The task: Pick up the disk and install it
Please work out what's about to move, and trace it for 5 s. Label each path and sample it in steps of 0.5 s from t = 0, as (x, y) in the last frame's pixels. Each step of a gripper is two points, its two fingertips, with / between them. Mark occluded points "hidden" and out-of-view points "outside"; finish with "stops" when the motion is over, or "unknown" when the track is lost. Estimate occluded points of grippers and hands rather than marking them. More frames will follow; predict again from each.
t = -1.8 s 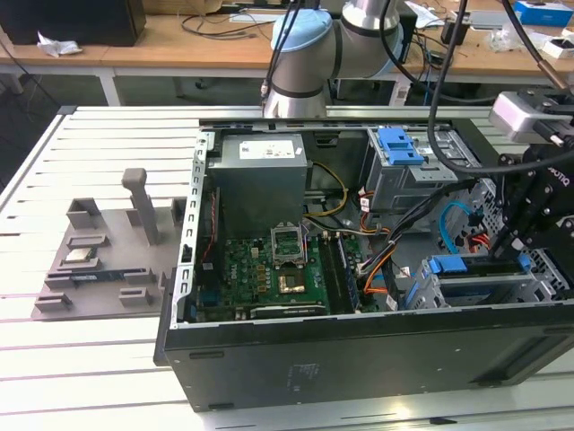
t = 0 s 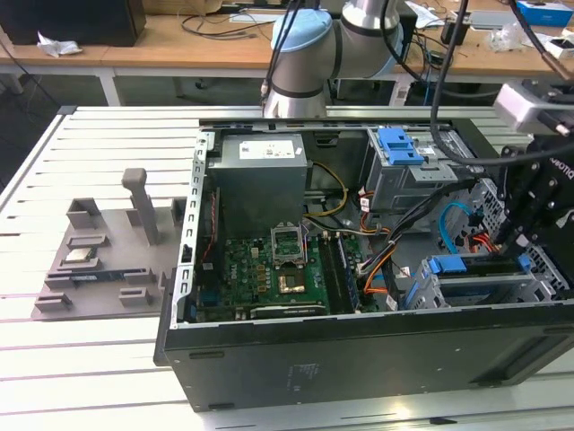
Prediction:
gripper: (500, 243)/(506, 253) (512, 232)/(513, 232) (520, 221)/(521, 221) (520, 221)/(521, 221) (519, 219)/(522, 223) (513, 212)/(528, 229) (484, 207)/(496, 224) (471, 210)/(483, 227) (470, 211)/(482, 228) (475, 218)/(476, 221) (476, 221)/(476, 221)

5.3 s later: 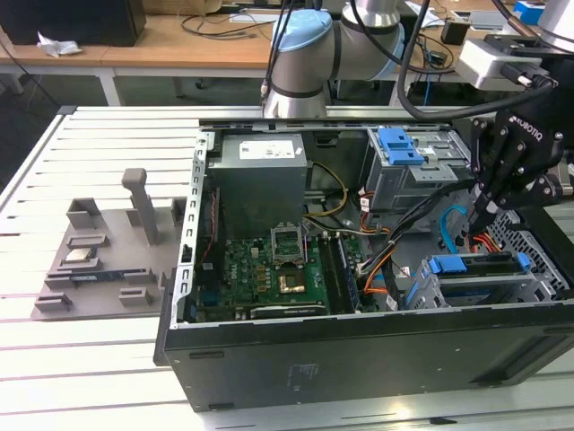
blue SATA cable: (455, 224) (455, 224) (455, 224) (455, 224) (455, 225) (456, 225) (457, 227) (458, 230) (460, 232) stops
gripper: (476, 221)/(477, 222) (473, 216)/(480, 227) (464, 209)/(473, 221) (464, 211)/(474, 224) (467, 216)/(470, 219) (469, 219)/(472, 223) (477, 236)/(480, 241) (479, 241)/(482, 245) (480, 245)/(483, 250) (480, 248)/(483, 253) (480, 250)/(483, 255)

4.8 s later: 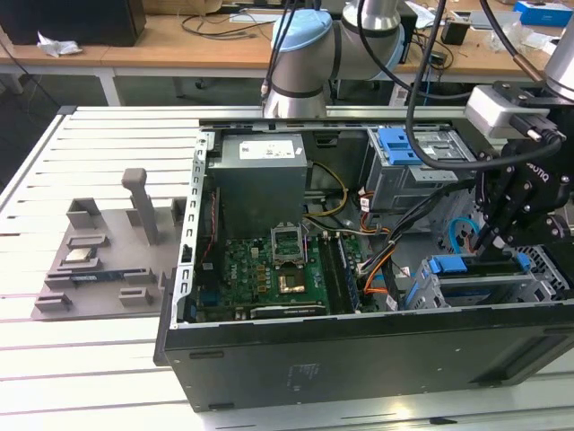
gripper: (480, 250)/(483, 254) (479, 251)/(482, 255) (477, 252)/(480, 256) (477, 250)/(480, 254) (477, 249)/(480, 253) (477, 251)/(479, 255) (475, 252)/(478, 257) (474, 251)/(479, 258) (478, 240)/(484, 250) (489, 228)/(490, 229) (495, 221)/(495, 221)

